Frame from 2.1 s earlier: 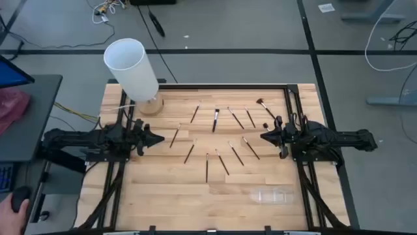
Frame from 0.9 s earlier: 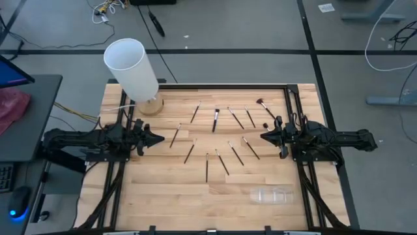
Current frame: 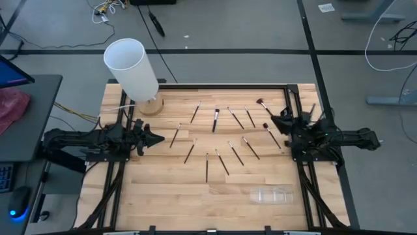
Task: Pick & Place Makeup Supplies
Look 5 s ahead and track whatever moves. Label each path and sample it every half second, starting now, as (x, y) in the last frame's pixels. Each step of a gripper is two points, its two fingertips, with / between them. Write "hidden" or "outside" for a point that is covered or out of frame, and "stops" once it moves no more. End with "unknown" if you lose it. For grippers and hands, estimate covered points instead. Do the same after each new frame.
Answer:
robot's right gripper: (269, 117)/(269, 116) (255, 112)/(255, 111) (259, 104)/(261, 103) (259, 105)/(267, 101) (261, 107)/(268, 103) (262, 106)/(269, 103) (264, 109)/(271, 106) (264, 109)/(269, 106) (264, 107)/(269, 105) (263, 110)/(267, 108) (262, 112)/(264, 111)

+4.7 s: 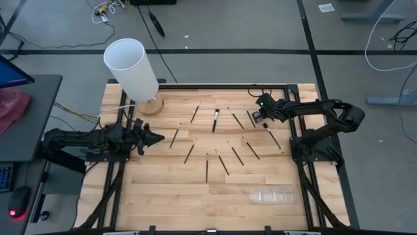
fan makeup brush: (267, 110) (267, 110) (267, 110) (266, 111) (265, 112) (265, 112) (265, 112) (264, 112) (259, 114) (252, 113) (242, 122)
robot's right gripper: (263, 110)/(267, 109) (262, 114)/(264, 113) (258, 116)/(263, 114) (258, 113)/(264, 111) (262, 112)/(265, 111) (260, 111)/(265, 110) (262, 112)/(264, 112) (261, 113)/(261, 113) (253, 113)/(254, 113) (250, 109)/(250, 109) (232, 122)/(233, 122)

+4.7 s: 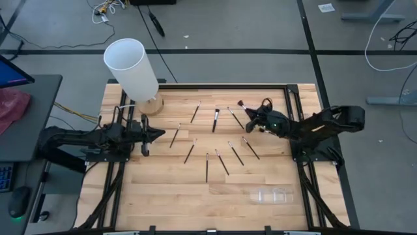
fan makeup brush: (248, 113) (237, 129) (227, 144) (216, 160) (215, 161) (213, 159) (211, 152) (211, 151) (221, 159) (237, 172) (259, 187)
robot's left gripper: (166, 132)/(166, 132) (176, 133)/(176, 139) (206, 142)/(203, 151) (214, 157)/(209, 168) (216, 159)/(213, 165) (213, 161)/(213, 161) (213, 150)/(213, 150) (213, 150)/(213, 151) (211, 148)/(208, 154) (200, 143)/(199, 153) (200, 145)/(198, 155)
robot's right gripper: (245, 110)/(245, 110) (227, 130)/(228, 130) (222, 149)/(222, 149) (216, 161)/(216, 160) (215, 162)/(215, 161) (215, 158)/(215, 154) (211, 157)/(213, 147) (205, 155)/(206, 150) (209, 152)/(209, 151) (234, 171)/(234, 171) (254, 184)/(254, 183)

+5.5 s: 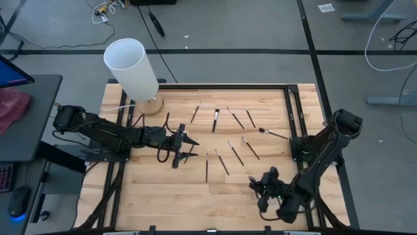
flat foundation brush: (216, 121) (216, 121) (216, 121) (216, 121) (216, 121) (216, 121) (216, 121) (216, 121) (216, 121) (215, 126) (215, 133)
robot's right gripper: (249, 186)/(250, 185) (250, 189)/(251, 187) (250, 188)/(251, 186) (247, 183)/(250, 177) (236, 173)/(239, 166) (218, 159)/(221, 151) (215, 129)/(221, 124) (211, 117)/(220, 113) (210, 117)/(218, 114) (216, 121)/(217, 121) (214, 126)/(215, 125)

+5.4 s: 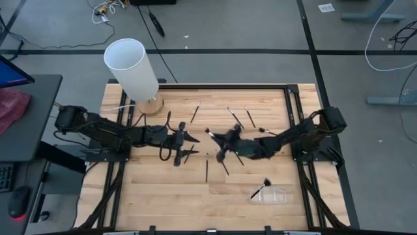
flat foundation brush: (215, 138) (213, 147) (212, 153) (212, 153) (212, 153) (212, 153) (213, 154) (215, 155) (218, 151) (218, 148) (218, 148)
robot's left gripper: (200, 142)/(200, 152) (210, 139)/(209, 148) (213, 138)/(212, 149) (216, 143)/(214, 154) (220, 150)/(218, 161) (221, 152)/(220, 158) (220, 155)/(220, 157) (221, 159)/(221, 161) (220, 148)/(220, 150) stops
robot's right gripper: (212, 136)/(212, 135) (210, 149)/(210, 147) (210, 155)/(210, 153) (210, 157)/(210, 156) (211, 154)/(211, 152) (211, 152)/(212, 150) (211, 153)/(211, 151) (210, 161)/(210, 152) (220, 154)/(222, 146) (216, 150)/(219, 142) (214, 148)/(216, 141)

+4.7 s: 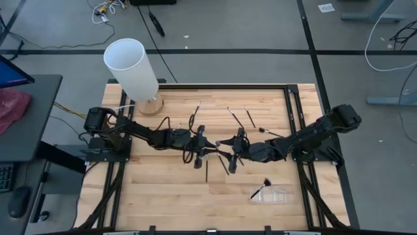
flat foundation brush: (218, 148) (218, 147) (231, 153) (254, 166) (281, 185) (283, 190) (283, 191) stops
robot's right gripper: (215, 150)/(218, 142) (213, 146)/(214, 144) (223, 147)/(223, 146) (256, 164)/(257, 163) (278, 184)/(278, 183) (279, 188)/(279, 187) (280, 189)/(281, 188) (281, 190)/(283, 187) (277, 177)/(279, 175) (262, 141)/(265, 138) (262, 130)/(267, 125)

